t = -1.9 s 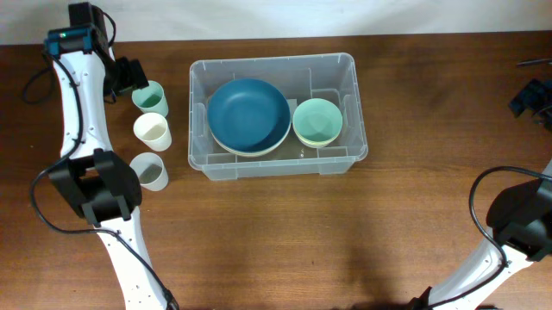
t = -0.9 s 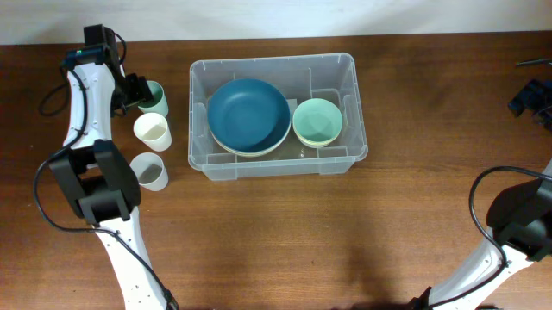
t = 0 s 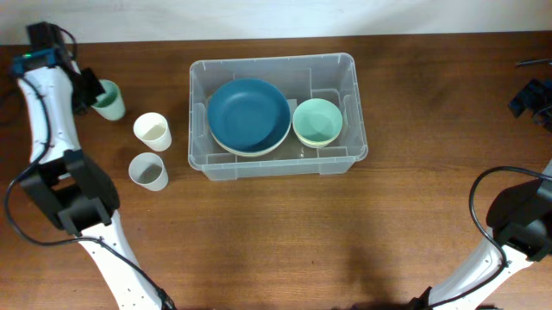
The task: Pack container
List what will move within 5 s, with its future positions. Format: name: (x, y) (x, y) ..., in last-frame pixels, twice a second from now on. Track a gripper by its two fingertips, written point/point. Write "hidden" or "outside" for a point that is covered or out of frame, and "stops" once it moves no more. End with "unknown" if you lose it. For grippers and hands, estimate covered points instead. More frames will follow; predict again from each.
green cup: (107, 100) (118, 65) (169, 38) (278, 91) (302, 130) (300, 137) (299, 143) stops
stack of small bowls, mint and cream: (317, 122) (317, 122) (317, 122) (317, 122) (317, 122) (317, 122) (317, 118) (317, 115) (317, 112) stops
robot's left gripper: (89, 100)/(89, 100) (67, 60)/(68, 60) (152, 44)/(152, 44) (262, 90)/(262, 90) (286, 125)/(286, 125) (287, 127)/(287, 127) (285, 137)/(286, 137) (286, 132)/(286, 132) (285, 133)/(285, 134) (289, 124)/(290, 125) (289, 132)/(289, 132)

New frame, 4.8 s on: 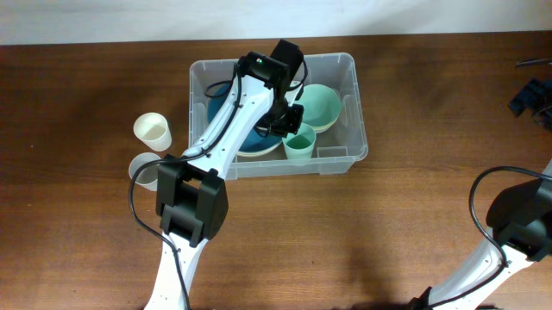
robot's left gripper: (286, 134)/(286, 134) (290, 130)/(290, 130) (289, 133)/(291, 134) (286, 131)/(294, 133) (285, 122)/(300, 126) (261, 90)/(287, 95) (130, 62)/(164, 54) (120, 110)/(150, 99) (129, 135)/(156, 123) (120, 143)/(146, 130) (134, 136)/(136, 135)

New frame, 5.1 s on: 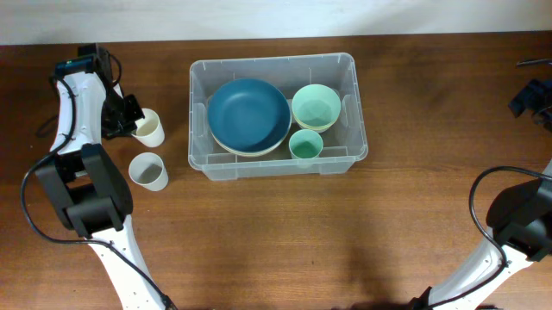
cream cup: (147, 127) (149, 90) (175, 67) (277, 105) (305, 131) (303, 132) (306, 139) (308, 145) stops
robot's left gripper: (134, 133)/(134, 133) (117, 99)/(117, 99) (175, 71)/(175, 71) (269, 104)/(270, 104) (294, 126)/(294, 126) (292, 125)/(292, 125) (290, 129)/(290, 129) (285, 123)/(298, 129) (240, 73)/(282, 89) (162, 53)/(215, 54) (83, 126)/(131, 104)

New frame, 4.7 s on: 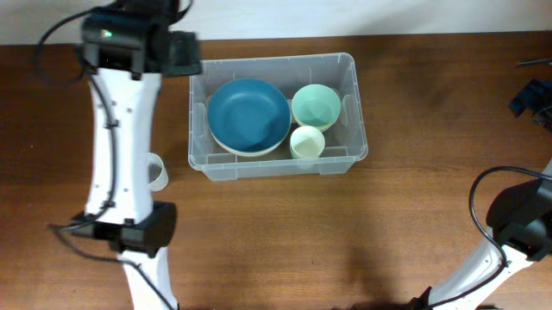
grey cup: (148, 171) (148, 171) (148, 171) (148, 171) (150, 173) (136, 168) (114, 111) (199, 71) (307, 104) (307, 132) (307, 137)
robot's left gripper: (127, 71)/(181, 65) (79, 158)/(123, 131) (108, 187)/(146, 161) (119, 201)/(155, 176) (135, 192)/(154, 178) (123, 184)/(123, 184) (101, 127)/(101, 127) (193, 61)/(193, 61) (293, 108)/(293, 108) (291, 130)/(292, 130) (281, 128)/(294, 130)

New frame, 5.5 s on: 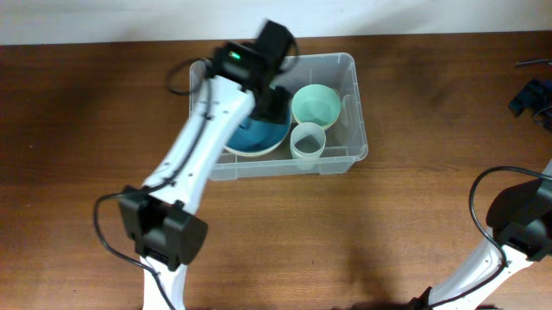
robot's left gripper: (233, 107)/(271, 112) (157, 104)/(206, 102) (126, 172)/(187, 163) (145, 189)/(201, 180) (174, 149)/(221, 161) (151, 162)/(199, 175) (152, 180)/(201, 194) (149, 187)/(198, 199) (155, 191)/(201, 204) stops

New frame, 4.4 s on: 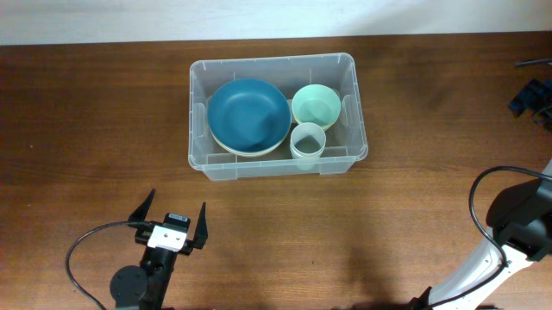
robot's right gripper: (520, 116)/outside (520, 116)/outside (520, 116)/outside (541, 67)/outside (481, 79)/(527, 105) (436, 149)/(485, 160) (421, 171)/(470, 175) (403, 178)/(450, 178) (386, 189)/(431, 185) stops

